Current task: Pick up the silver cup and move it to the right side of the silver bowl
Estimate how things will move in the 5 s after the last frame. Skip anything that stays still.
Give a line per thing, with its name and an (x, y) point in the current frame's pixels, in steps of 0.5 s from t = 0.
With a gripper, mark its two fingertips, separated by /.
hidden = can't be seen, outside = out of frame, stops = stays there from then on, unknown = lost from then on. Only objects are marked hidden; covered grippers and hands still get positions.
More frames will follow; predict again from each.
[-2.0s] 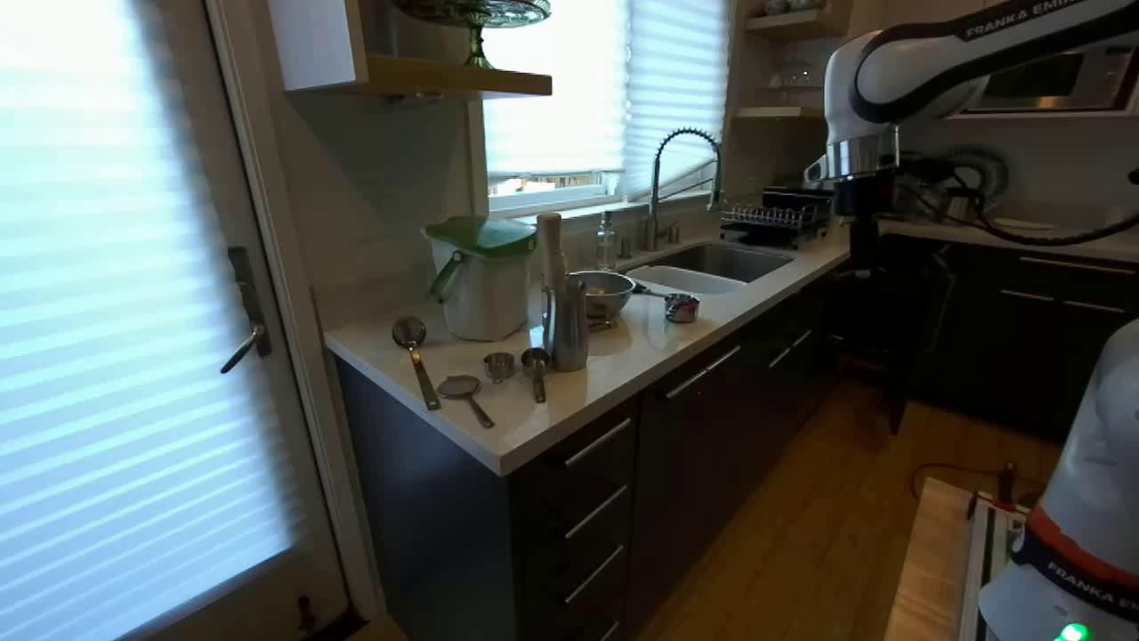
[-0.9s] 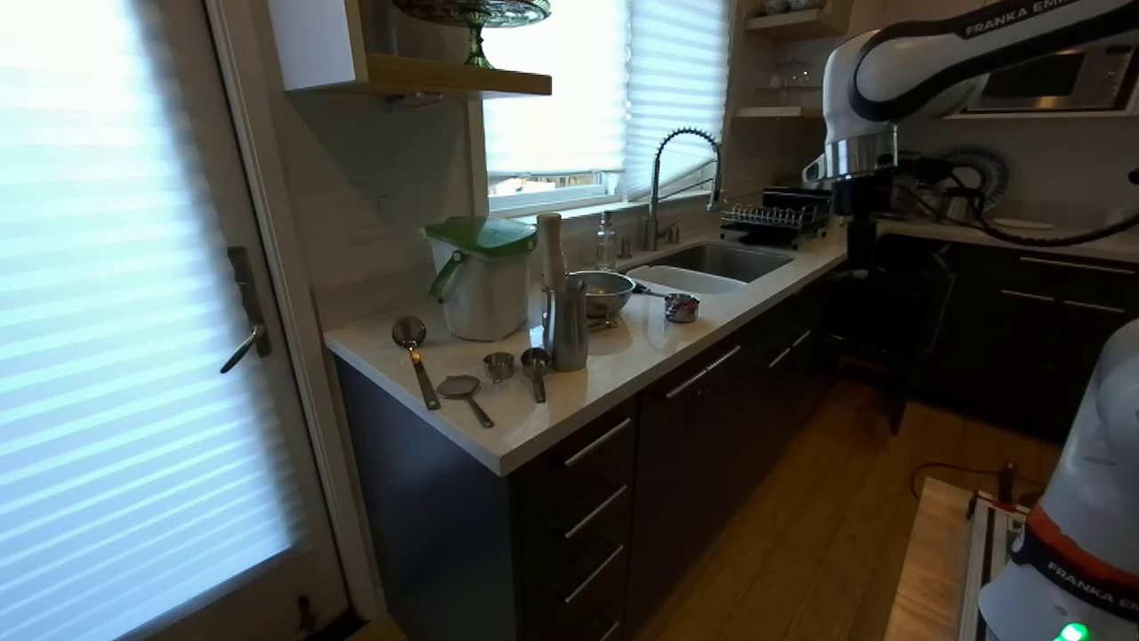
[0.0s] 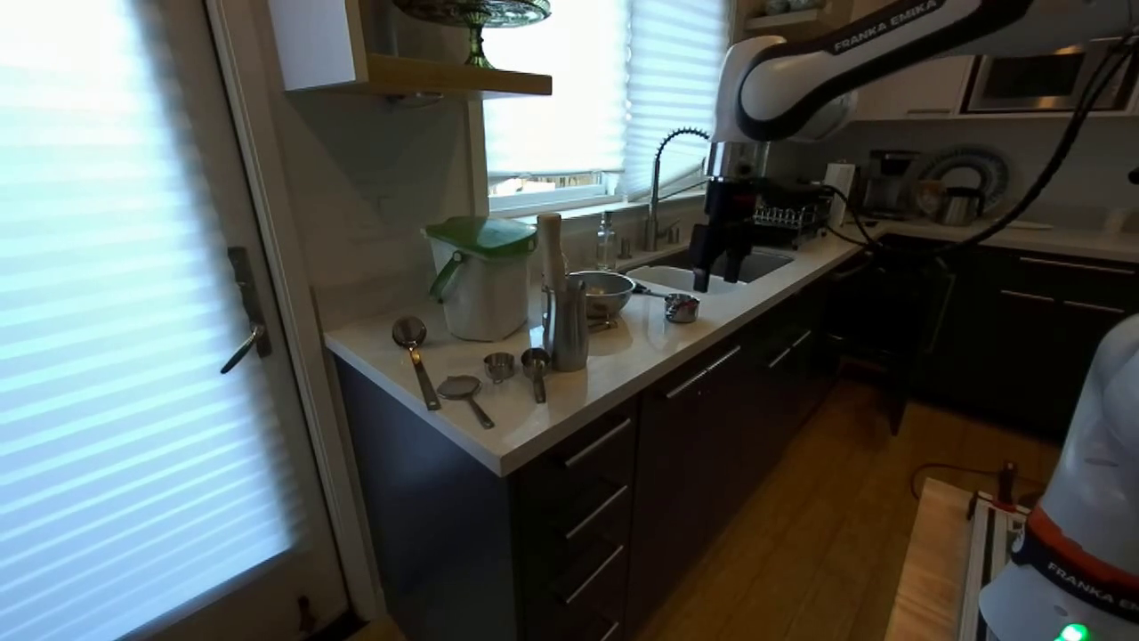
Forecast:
tall silver cup: (568, 324) (568, 324) (568, 324) (568, 324) (568, 324) (568, 324) (569, 324) (569, 324) (570, 324) (577, 315) (596, 276)
wooden muddler: (557, 285) (557, 285) (557, 285) (557, 285) (557, 285) (558, 285) (560, 285) (561, 285) (562, 284) (570, 275) (587, 236)
gripper: (730, 282)/(703, 291) (683, 277)/(646, 280) (663, 277)/(623, 277) (662, 276)/(622, 275) (649, 282)/(606, 278) (630, 285)/(587, 278) (617, 293)/(584, 287) (610, 298)/(582, 292) (597, 305)/(589, 303) (596, 299)/(594, 299) (614, 257)/(611, 256)

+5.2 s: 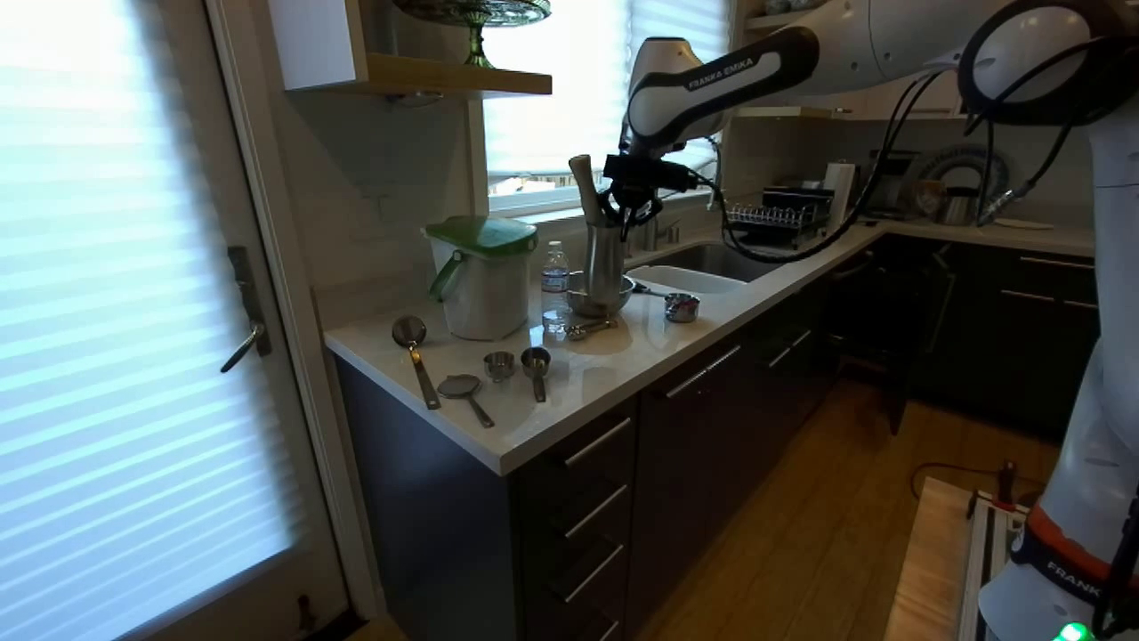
tall silver cup: (603, 260) (609, 256) (612, 251) (621, 226) (643, 226) (659, 240) (660, 256) (658, 266) (655, 276) stops
wooden muddler: (594, 221) (600, 219) (601, 214) (612, 192) (636, 194) (653, 210) (655, 226) (652, 236) (650, 246) stops
gripper: (624, 240)/(622, 240) (630, 235)/(628, 235) (630, 232)/(627, 231) (639, 208)/(637, 207) (659, 209)/(657, 208) (675, 225)/(674, 225) (673, 241)/(672, 241) (670, 249)/(668, 249) (670, 258)/(668, 257) stops

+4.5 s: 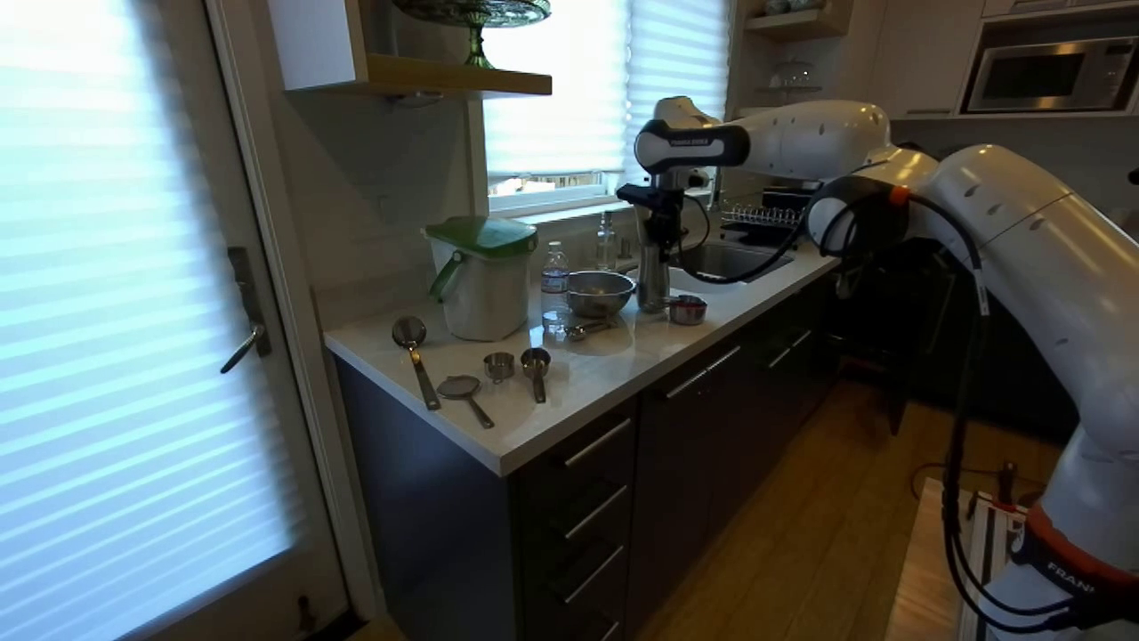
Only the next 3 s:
gripper: (667, 261)/(665, 260) (667, 264)/(666, 263) (670, 262)/(663, 260) (667, 258)/(662, 256) (661, 245)/(657, 243) (659, 231)/(656, 229) (662, 224)/(658, 223)

